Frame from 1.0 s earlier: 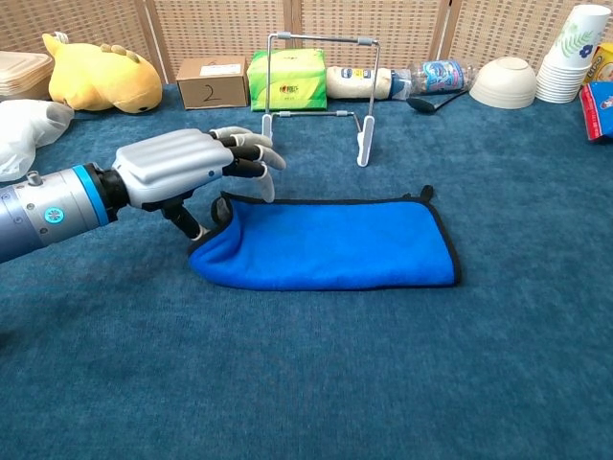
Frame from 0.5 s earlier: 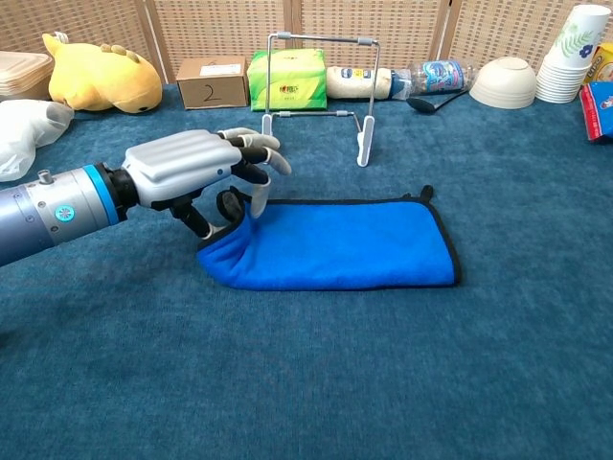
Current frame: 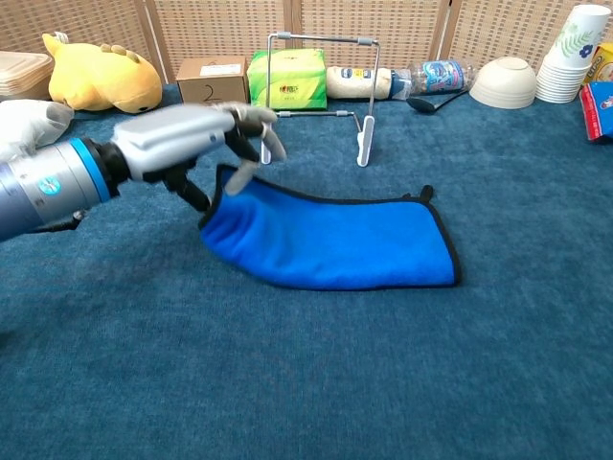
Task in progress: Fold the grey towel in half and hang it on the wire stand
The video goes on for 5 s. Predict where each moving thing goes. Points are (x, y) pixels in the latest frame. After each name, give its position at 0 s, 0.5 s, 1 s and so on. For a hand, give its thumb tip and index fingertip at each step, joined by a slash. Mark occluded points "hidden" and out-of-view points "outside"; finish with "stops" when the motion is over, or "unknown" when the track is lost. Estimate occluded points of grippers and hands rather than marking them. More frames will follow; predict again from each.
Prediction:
blue towel with black trim: (329, 237) (287, 168) (233, 88) (273, 48) (308, 27) (331, 22) (328, 26) (322, 39) (319, 68) (317, 83) (316, 83)
silver five-fingered robot hand: (219, 217)/(231, 192) (192, 96)/(201, 73) outside outside outside outside outside outside outside outside outside

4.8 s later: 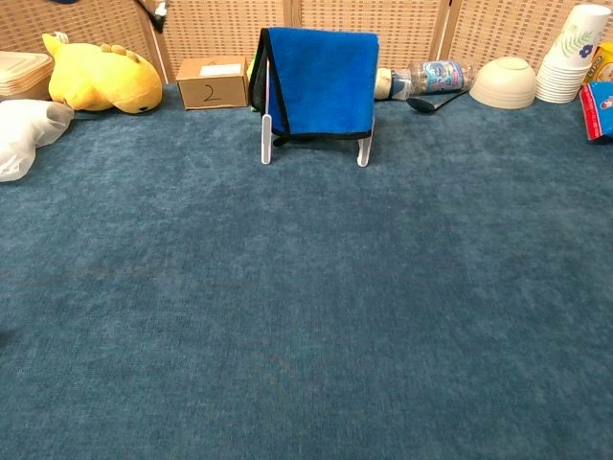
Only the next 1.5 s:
robot's left hand: outside outside (28, 51) outside

